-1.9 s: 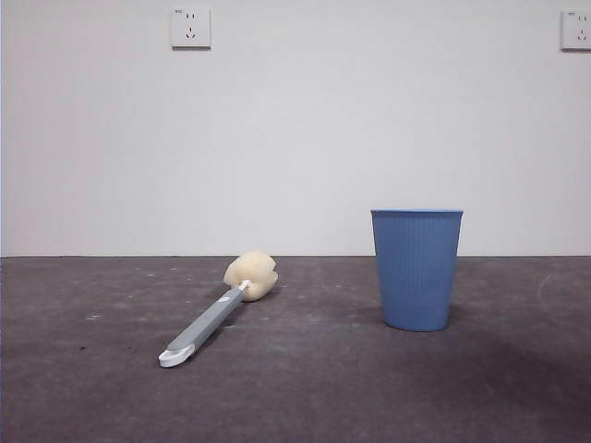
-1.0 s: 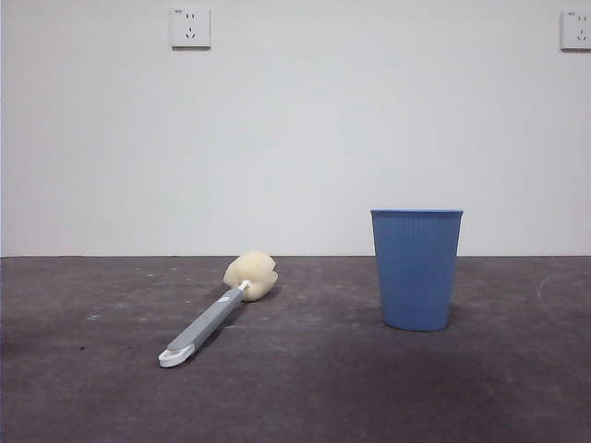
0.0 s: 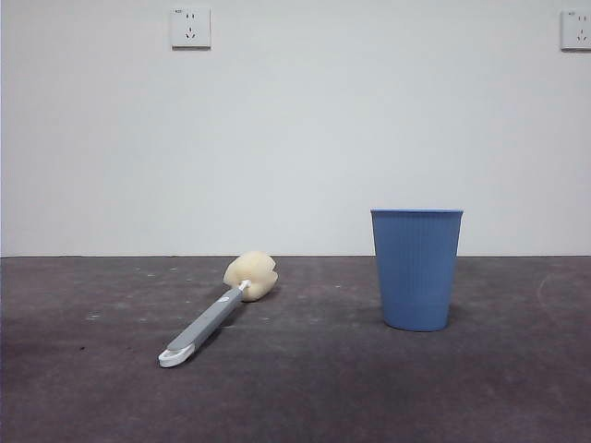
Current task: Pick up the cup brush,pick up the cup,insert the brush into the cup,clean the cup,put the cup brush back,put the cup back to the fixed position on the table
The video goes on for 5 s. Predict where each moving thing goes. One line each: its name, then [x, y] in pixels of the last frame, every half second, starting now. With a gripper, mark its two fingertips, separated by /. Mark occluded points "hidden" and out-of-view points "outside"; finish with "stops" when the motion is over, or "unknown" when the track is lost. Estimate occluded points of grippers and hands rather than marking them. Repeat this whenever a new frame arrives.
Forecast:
cup brush with grey handle and sponge head: [223, 305] [223, 305] [223, 305] [223, 305] [223, 305] [229, 305] [239, 281] [208, 173] [148, 56] [131, 56] [121, 57]
left gripper: outside outside [0, 65]/[18, 46] [98, 205]/[173, 192] [136, 286]/[225, 291] [165, 330]/[228, 343] [186, 312]/[210, 320] [145, 199]/[167, 204] [63, 78]/[82, 77] [24, 72]/[38, 73] [0, 68]/[9, 71]
right gripper: outside outside outside outside outside outside outside outside [441, 160]/[528, 206] [400, 219]/[485, 242] [374, 258]/[452, 265]

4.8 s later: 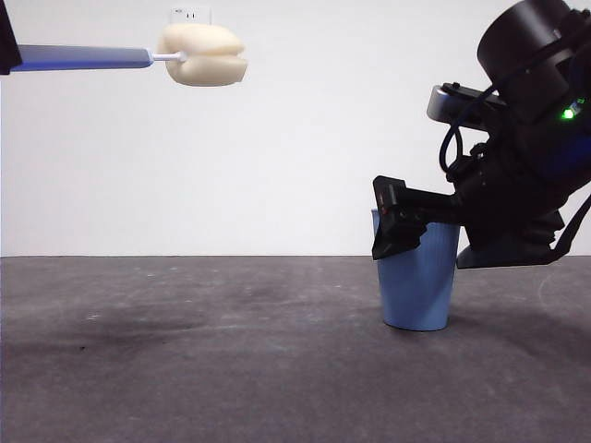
cup brush with grey handle and sponge head: [121, 56] [121, 57] [170, 161] [220, 195] [228, 215] [222, 225] [218, 214] [226, 226] [170, 165] [137, 174] [201, 265]
blue ribbed plastic cup: [416, 268] [416, 267] [482, 248] [495, 231] [450, 240] [443, 244] [443, 241] [433, 239] [453, 215] [456, 80] [449, 22]
left gripper: [0, 67]/[9, 71] [0, 68]/[9, 72] [11, 167]/[19, 172] [20, 200]/[30, 206] [72, 211]/[86, 218] [48, 210]/[62, 219] [53, 199]/[67, 208] [84, 222]/[99, 231] [27, 153]/[31, 161] [48, 187]/[64, 192] [146, 292]/[173, 303]
right gripper: [374, 257]/[458, 265] [374, 261]/[442, 264] [451, 275]/[482, 268] [492, 283]/[504, 264] [467, 306]/[475, 280] [463, 315]/[470, 287] [463, 313]/[470, 285] [451, 310]/[459, 282] [450, 277]/[472, 257] [408, 76]/[491, 72] [391, 1]/[490, 6]

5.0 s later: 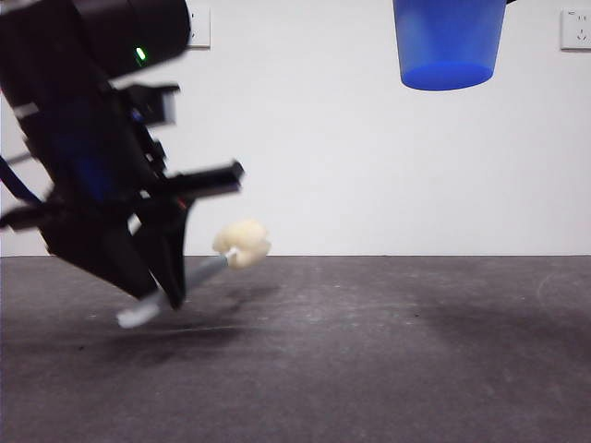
cup brush with grey handle and sponge head: [204, 269] [202, 286] [199, 301] stops
blue ribbed plastic cup: [449, 21] [450, 27] [450, 35] [418, 128] [404, 243] [401, 264] [407, 266] [400, 268] stops
left gripper: [151, 296]/[177, 307] [156, 316]/[192, 320] [159, 334]/[207, 331] [130, 289]/[210, 271] [123, 181]/[199, 148] [114, 175]/[189, 142] [108, 180]/[183, 147] [67, 210]/[136, 186] [18, 225]/[102, 201] [0, 146]/[106, 112] [0, 78]/[118, 35]
right gripper: [391, 0]/[489, 6] [392, 0]/[492, 11] [392, 5]/[492, 21] [368, 125]/[449, 137] [364, 241]/[429, 242] [362, 253]/[429, 250] [367, 209]/[444, 209] [461, 123]/[552, 154] [531, 156]/[588, 199] [549, 166]/[589, 209] [549, 166]/[589, 209]

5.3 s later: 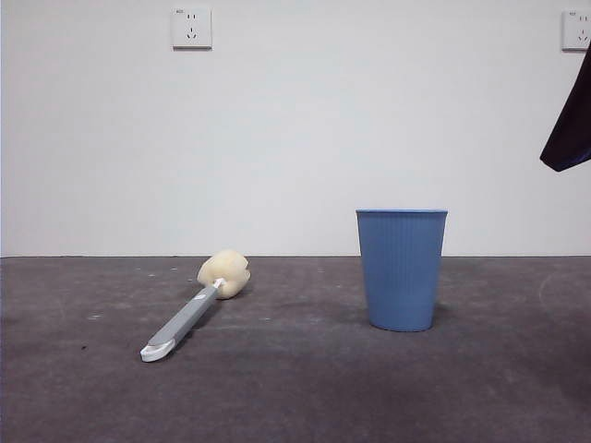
right gripper: [549, 166]/[589, 209] [549, 166]/[589, 209] [548, 163]/[589, 205] [534, 107]/[589, 150] outside outside outside outside outside outside outside

